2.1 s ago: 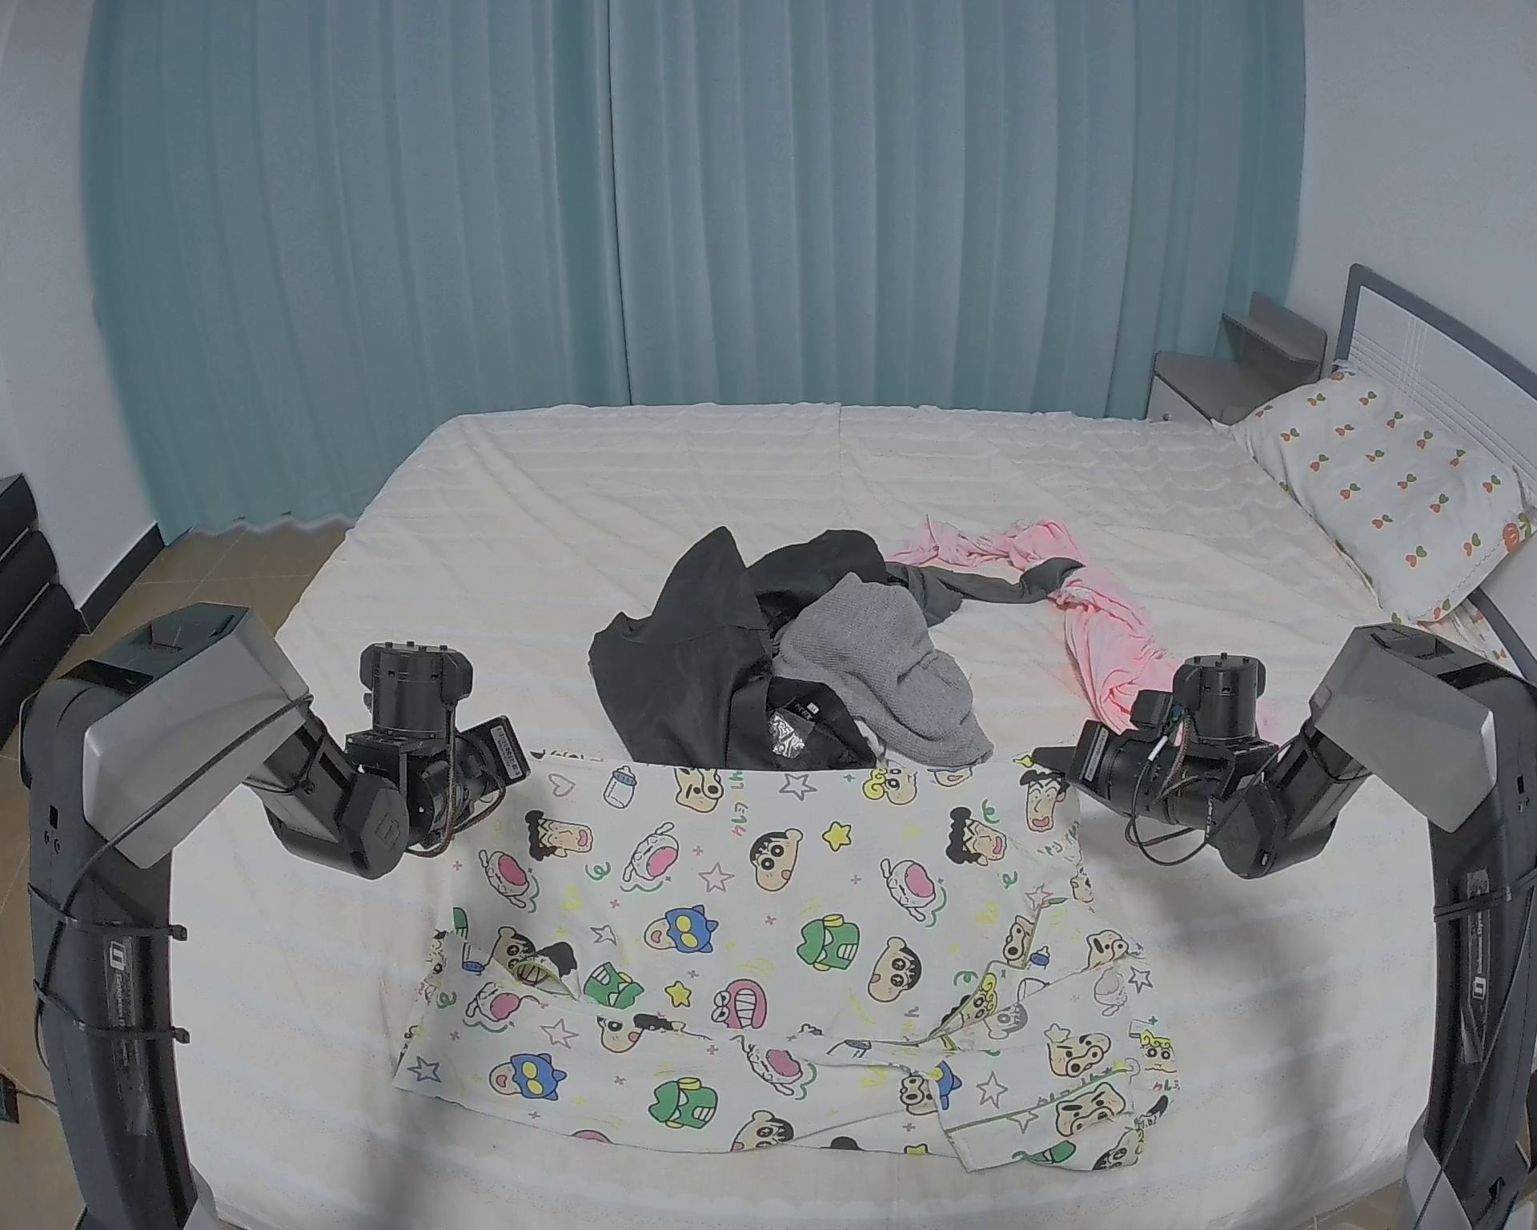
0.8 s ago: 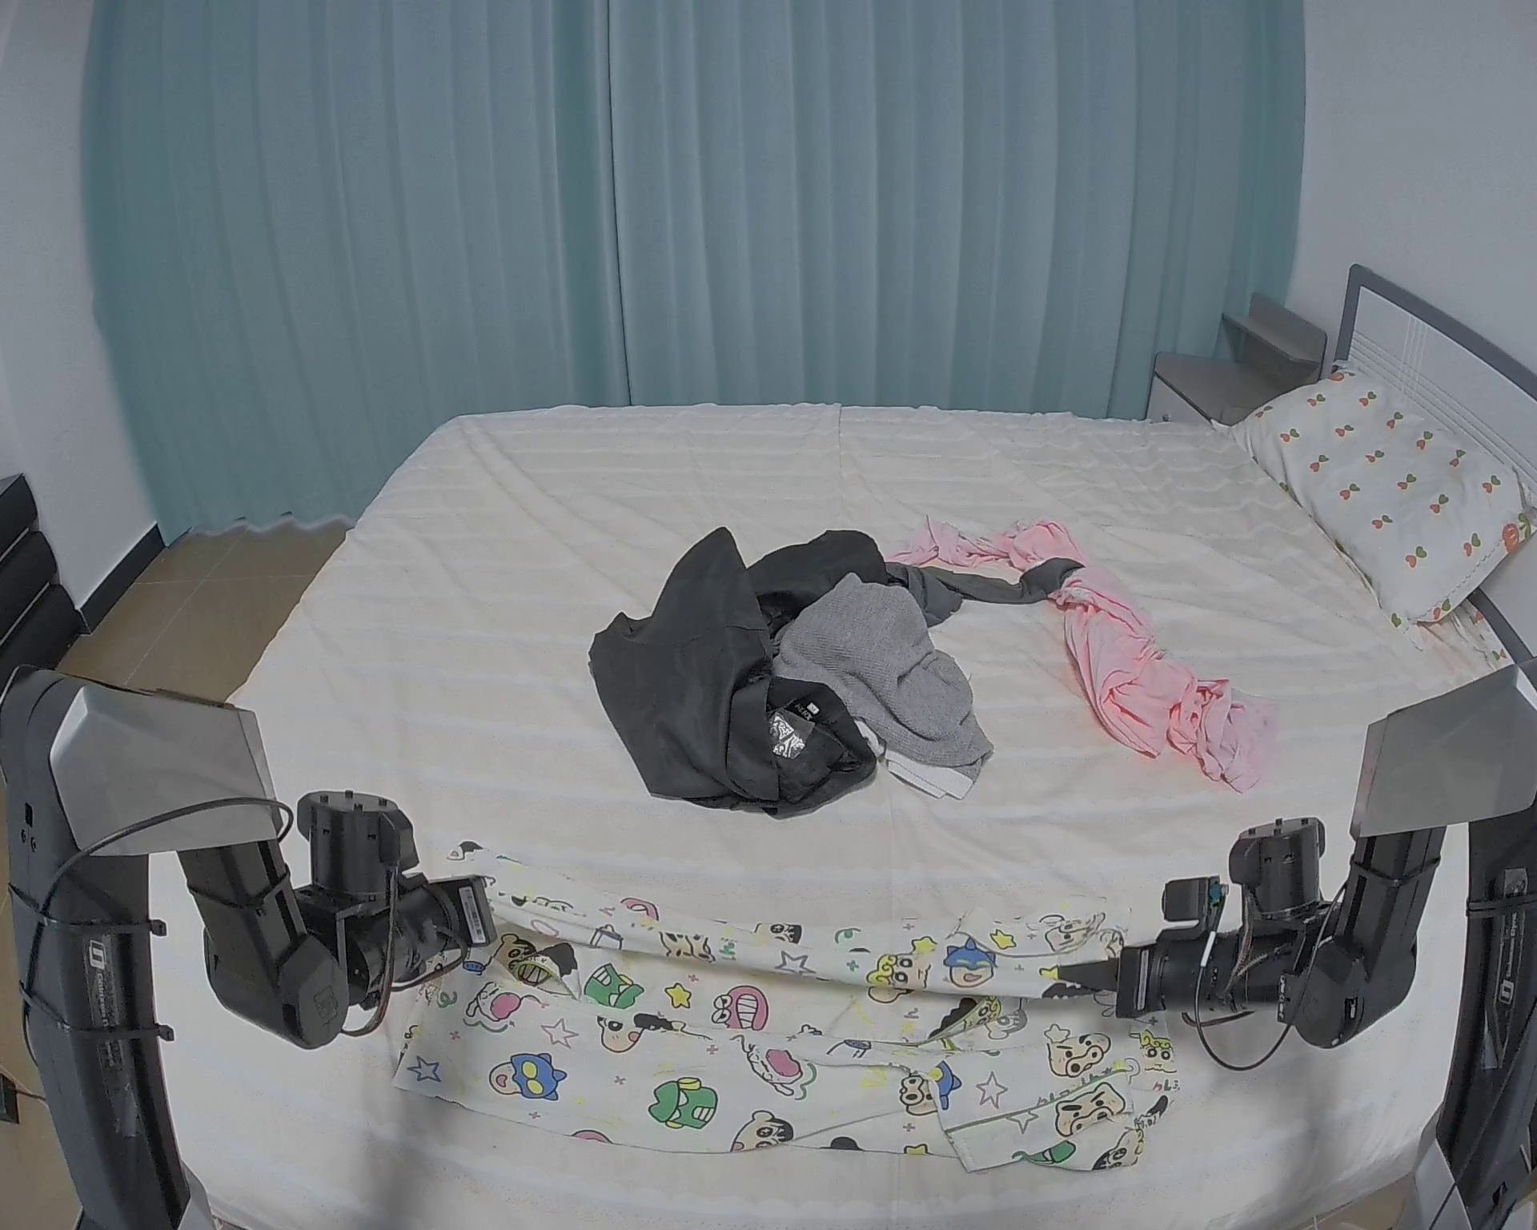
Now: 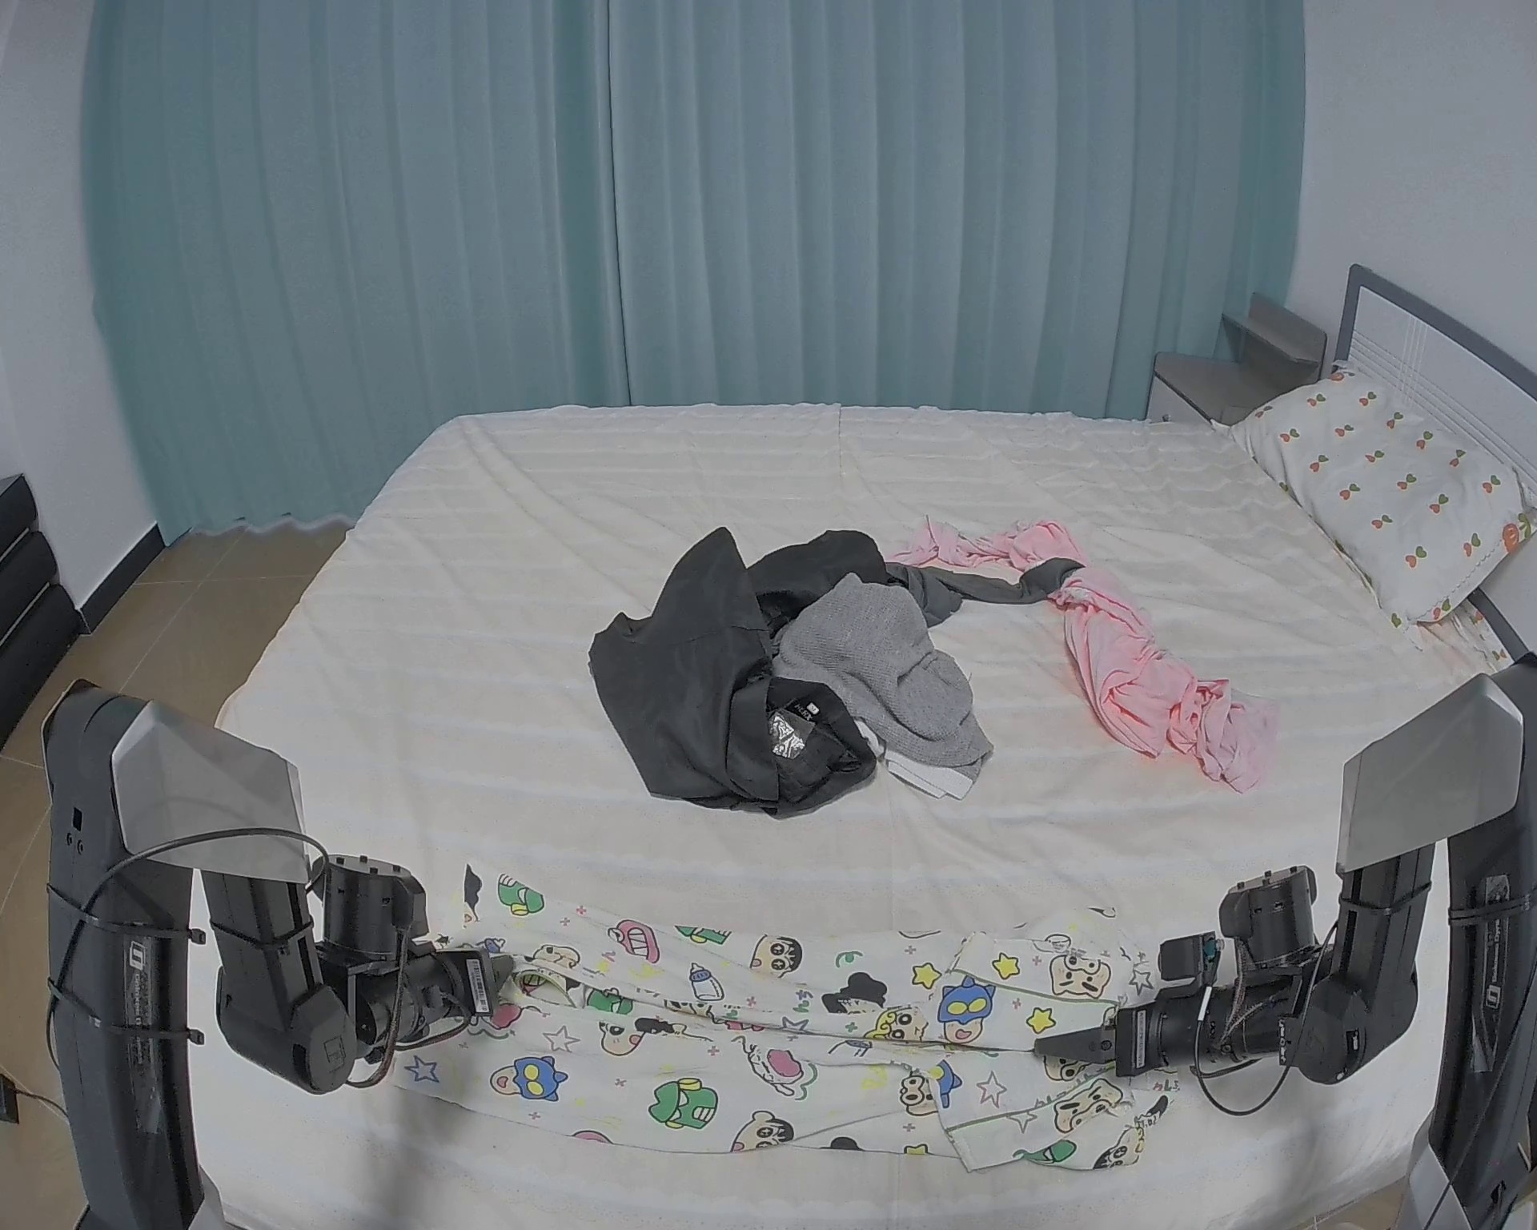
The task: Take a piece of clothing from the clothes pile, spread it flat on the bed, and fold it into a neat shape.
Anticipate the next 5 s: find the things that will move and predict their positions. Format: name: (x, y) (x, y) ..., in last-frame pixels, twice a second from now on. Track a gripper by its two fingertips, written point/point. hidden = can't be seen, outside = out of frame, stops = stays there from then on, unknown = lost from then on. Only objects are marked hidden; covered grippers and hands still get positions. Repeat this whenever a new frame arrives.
robot's left gripper: (431, 960)/(509, 957) (383, 959)/(447, 907) (377, 949)/(410, 869) (375, 948)/(408, 868) (375, 949)/(408, 869) (375, 954)/(411, 876) (376, 962)/(415, 886) (376, 962)/(415, 887) (376, 962)/(416, 887) (378, 939)/(426, 873) (432, 918)/(510, 884)
robot's right gripper: (1041, 1039)/(1105, 1023) (1084, 967)/(1147, 969) (1060, 980)/(1124, 988) (1077, 980)/(1115, 986) (1092, 975)/(1095, 975) (1081, 913)/(1083, 913) (1072, 909)/(1120, 919) (1033, 883)/(1100, 891) (993, 938)/(1062, 954) (1029, 954)/(1096, 980) (1032, 986)/(1099, 1013)

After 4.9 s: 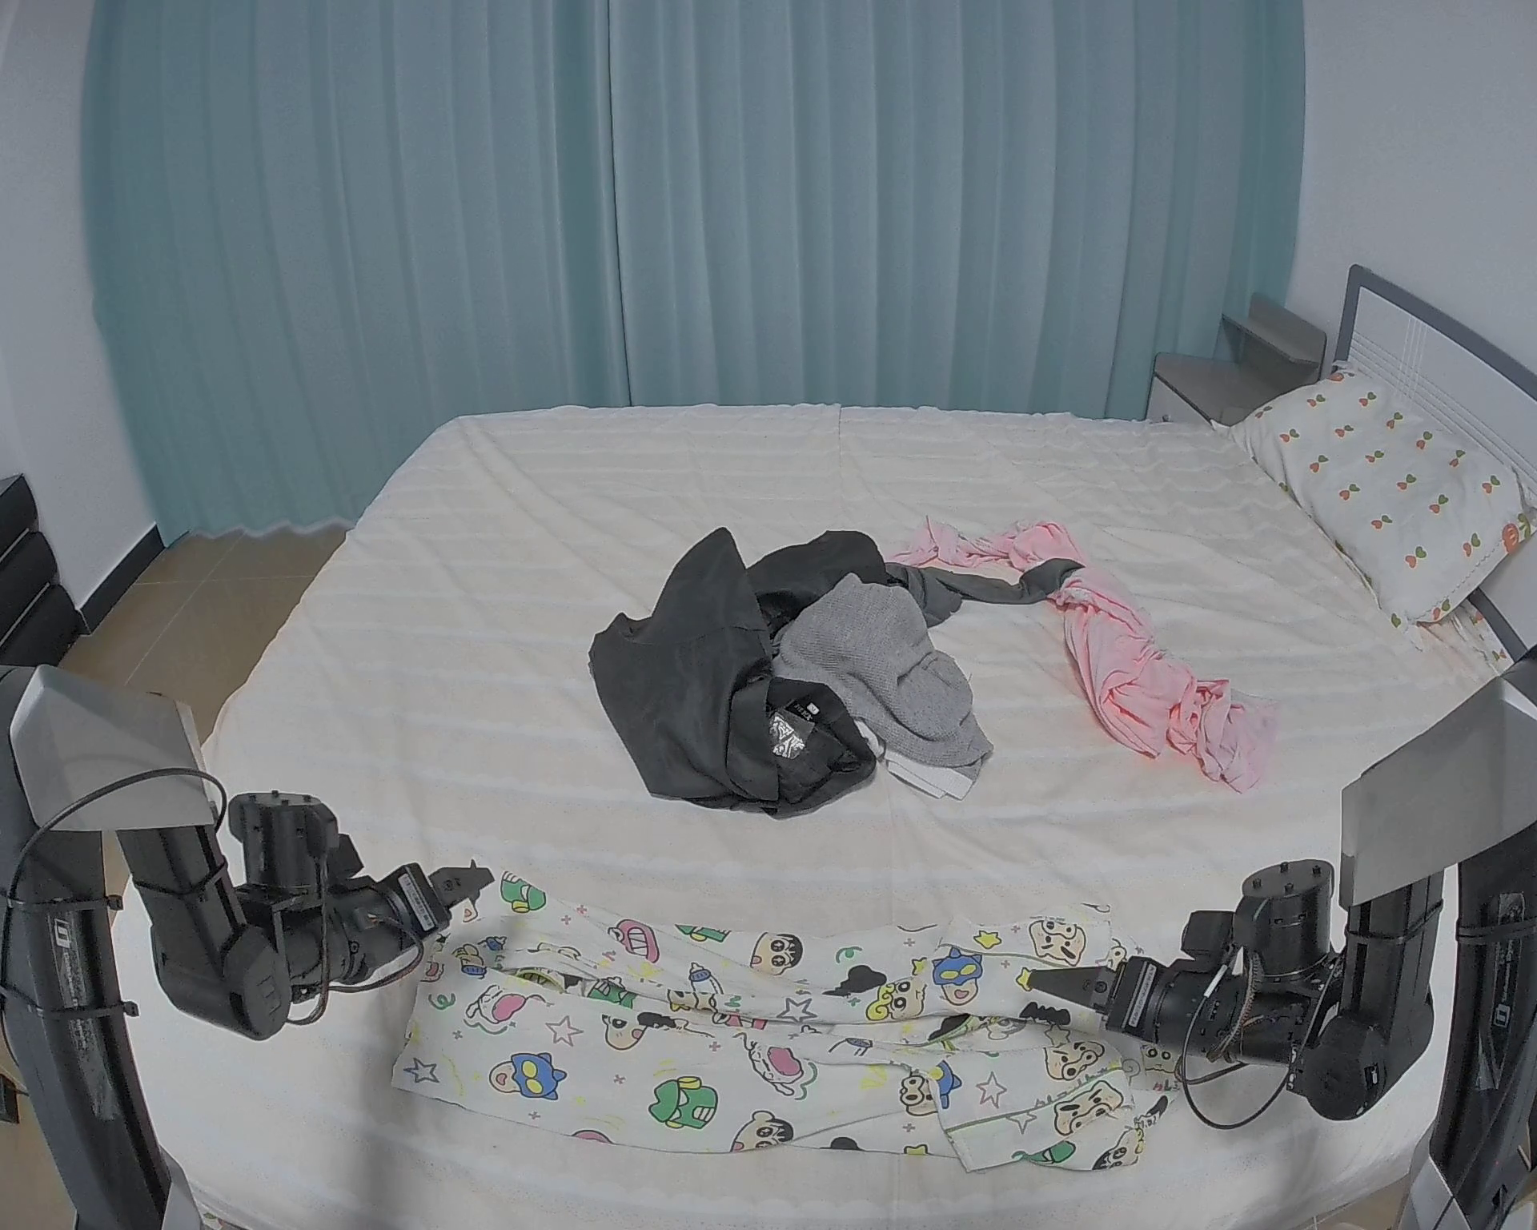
robot's left gripper: (422, 926)/(495, 885) (469, 915)/(553, 895) (463, 944)/(547, 925) (439, 932)/(523, 917) (481, 930)/(493, 928) (469, 899)/(472, 898) (460, 822)/(463, 821) (458, 842)/(461, 842) (444, 895)/(461, 893) (413, 943)/(496, 934) (419, 944)/(505, 962)
robot's right gripper: (1034, 979)/(1100, 1007) (1027, 1003)/(1096, 1027) (1025, 1009)/(1094, 1032) (1024, 1010)/(1094, 1033) (1023, 1013)/(1093, 1036) (1021, 1018)/(1091, 1040) (1021, 1018)/(1091, 1041) (1020, 1019)/(1091, 1041) (1017, 1025)/(1088, 1046) stops

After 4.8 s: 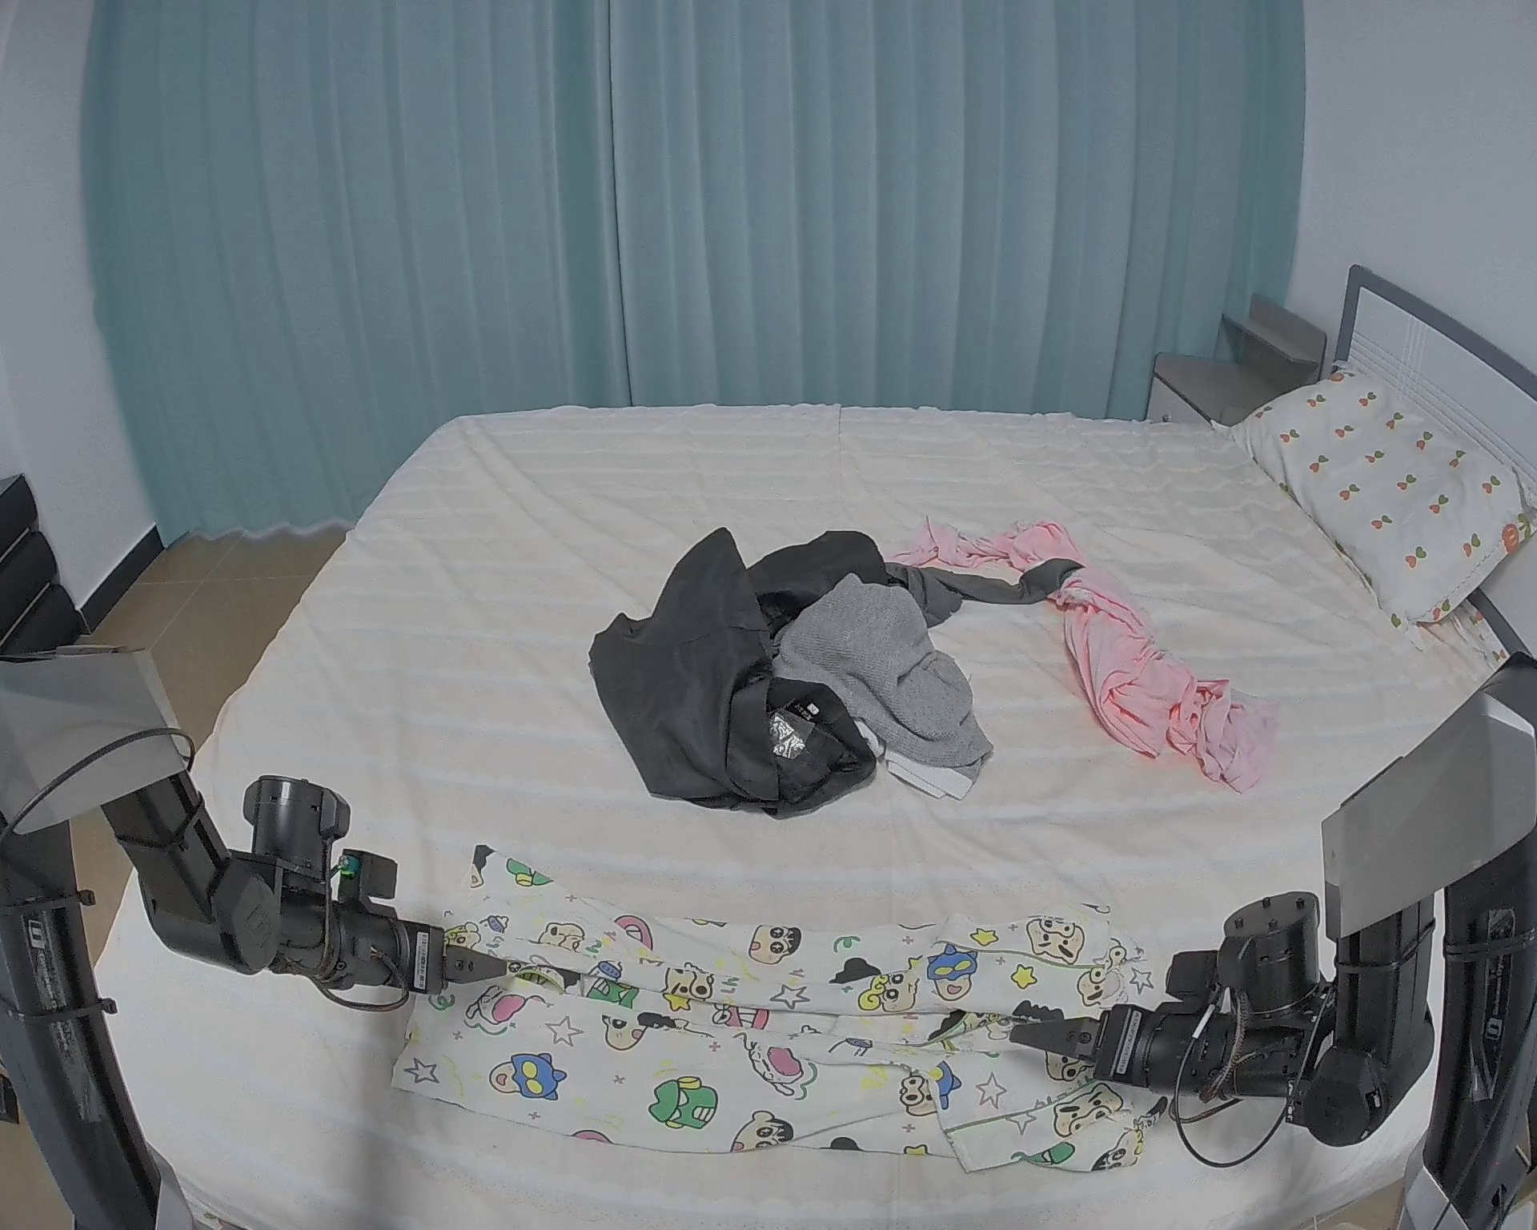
robot's left gripper: (416, 951)/(502, 969) (431, 953)/(516, 970) (481, 963)/(495, 965) (463, 958)/(467, 958) (444, 944)/(448, 945) (411, 952)/(486, 958) (381, 924)/(466, 926) (386, 906)/(469, 906) (443, 933)/(532, 936) (490, 957)/(494, 957) (455, 920)/(460, 921)

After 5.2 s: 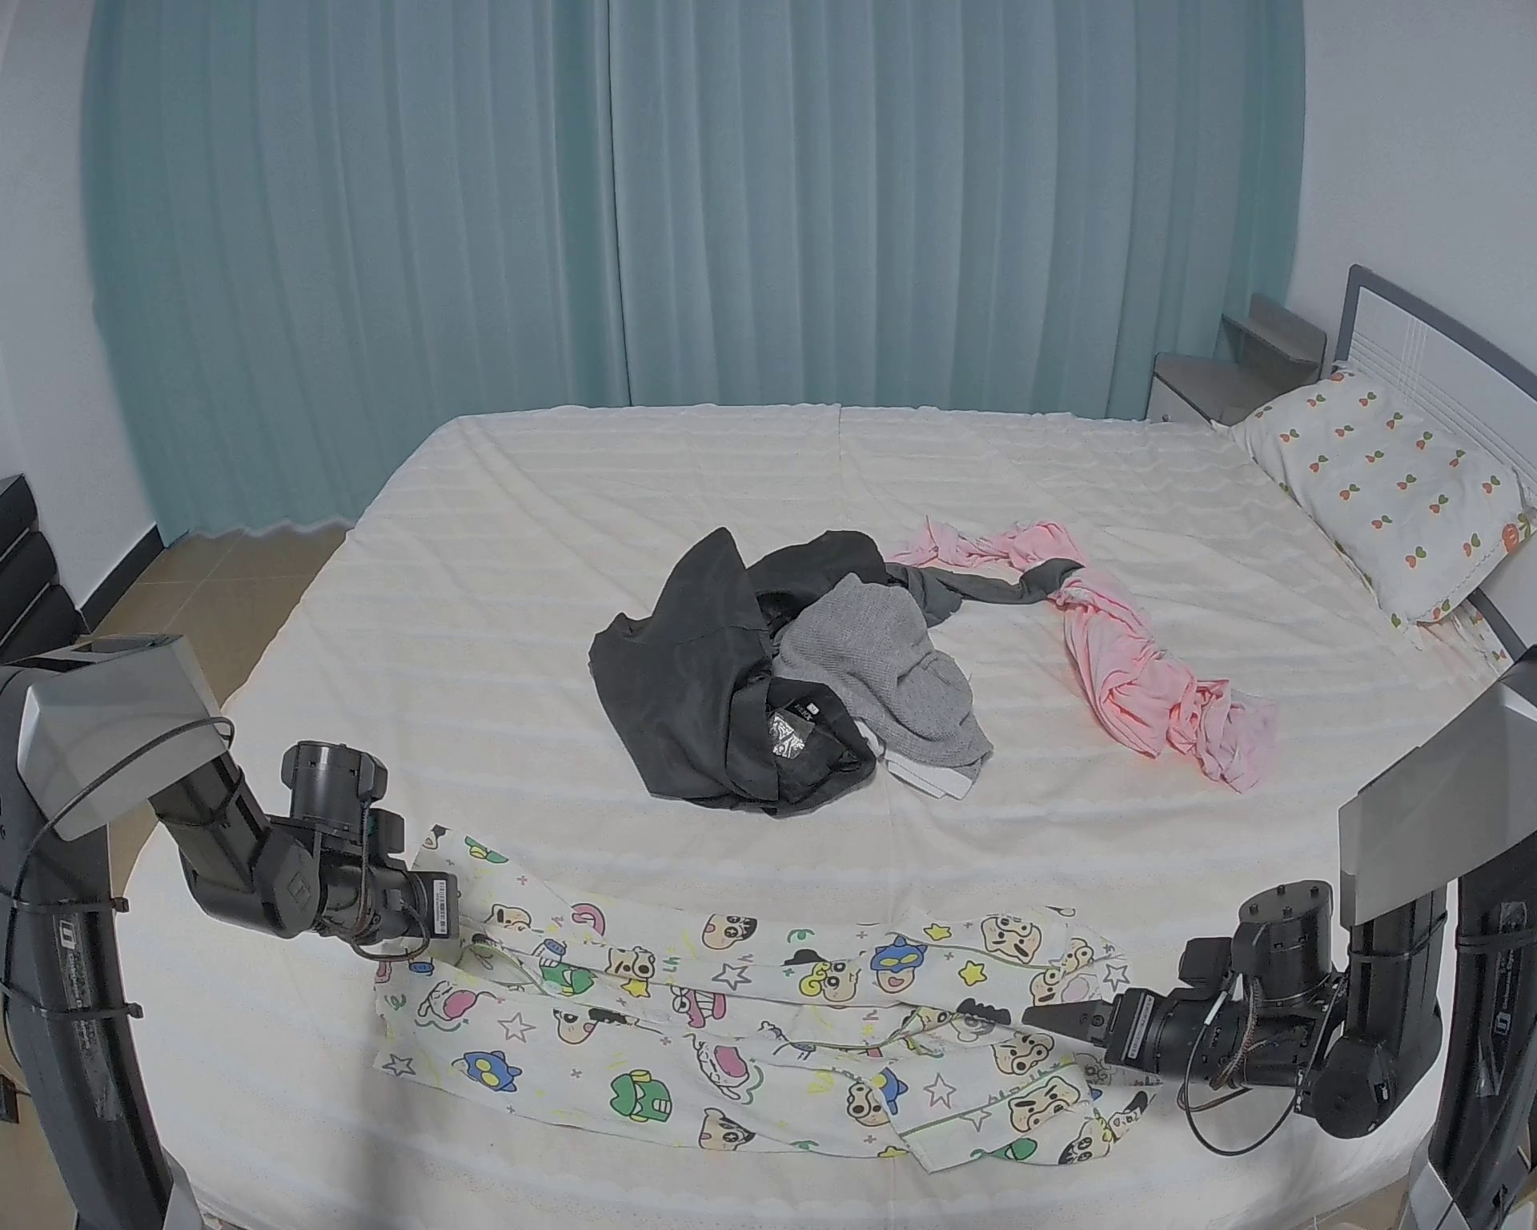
white cartoon-print shirt: (749, 1019) (735, 1014) (735, 1014) (735, 1017) (734, 1019) (720, 1017) (668, 1006) (550, 980) (455, 958) (487, 959) (567, 977)
robot's left gripper: (436, 908)/(441, 908) (420, 895)/(425, 895) (437, 913)/(450, 914) (408, 942)/(497, 950) (445, 957)/(451, 958) (407, 938)/(413, 938) (350, 907)/(355, 907) (233, 858)/(239, 857) (164, 783)/(169, 782) (337, 794)/(345, 794) (591, 891)/(600, 891)

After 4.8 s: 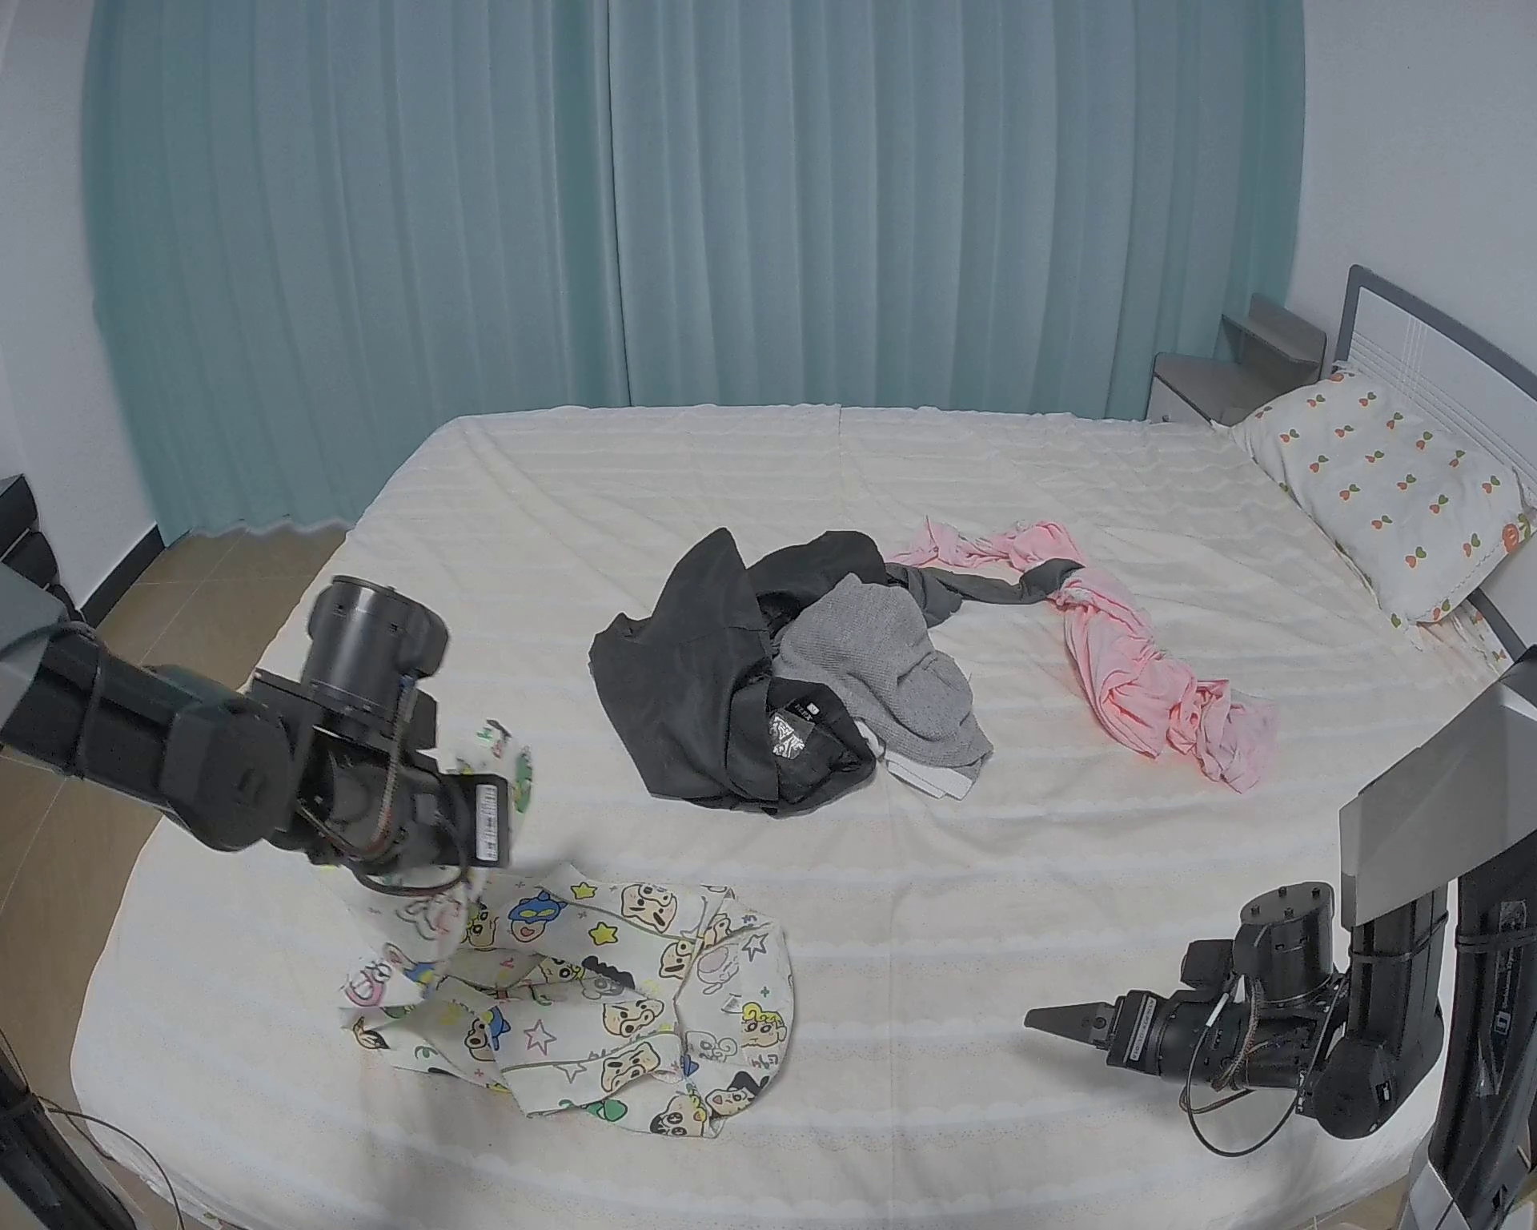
white cartoon-print shirt: (548, 968) (596, 990) (615, 1009) (615, 1009) (612, 1009) (704, 1016) (741, 1008) (778, 999) (778, 985) (778, 971) (778, 962)
robot's left gripper: (501, 846)/(510, 846) (604, 898)/(685, 894) (569, 911)/(696, 874) (556, 948)/(655, 871) (540, 997)/(625, 918) (538, 999)/(621, 921) (548, 1004)/(627, 931) (550, 1022)/(631, 952) (551, 1015)/(631, 945) (549, 1022)/(629, 954) (548, 1025)/(628, 957)
robot's right gripper: (1032, 1016)/(1101, 1040) (1031, 1016)/(1100, 1040) (1029, 1020)/(1099, 1043) (1024, 1024)/(1095, 1046) (1012, 1034)/(1084, 1053) (997, 1039)/(1071, 1055) (960, 1074)/(1037, 1080) (936, 1110)/(1018, 1106) (862, 1062)/(943, 1059) (864, 1056)/(942, 1054) (888, 1063)/(897, 1063)

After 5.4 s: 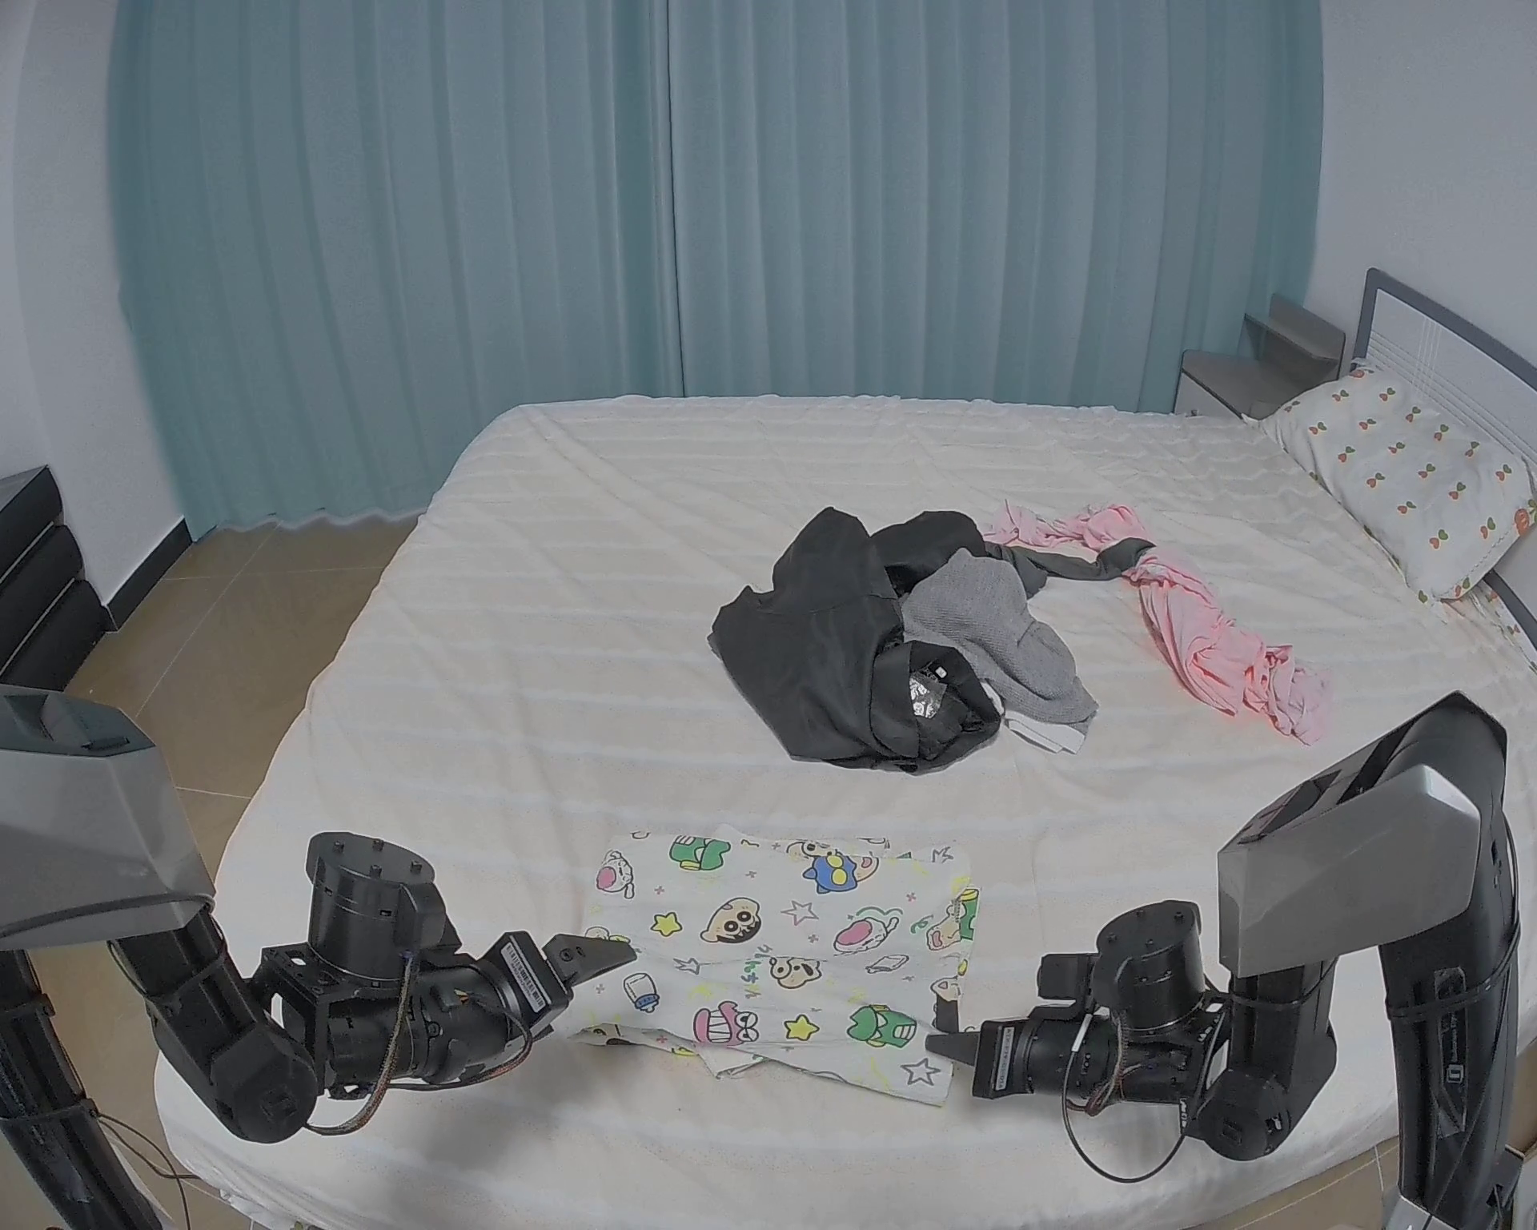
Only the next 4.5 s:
robot's left gripper: (547, 1025)/(627, 956) (546, 1024)/(626, 955) (546, 1026)/(625, 957) (545, 1026)/(624, 957) (545, 1016)/(621, 946) (546, 1020)/(622, 950) (546, 1021)/(622, 952) (548, 1021)/(624, 952) (548, 1022)/(626, 955) (541, 961)/(637, 924)
robot's right gripper: (935, 1038)/(939, 1038) (988, 1050)/(992, 1049) (963, 990)/(1038, 982) (911, 842)/(987, 858) (898, 837)/(973, 857) (924, 848)/(927, 850) (949, 813)/(952, 814) (938, 830)/(1011, 857) (932, 913)/(1010, 935) (911, 964)/(995, 980)

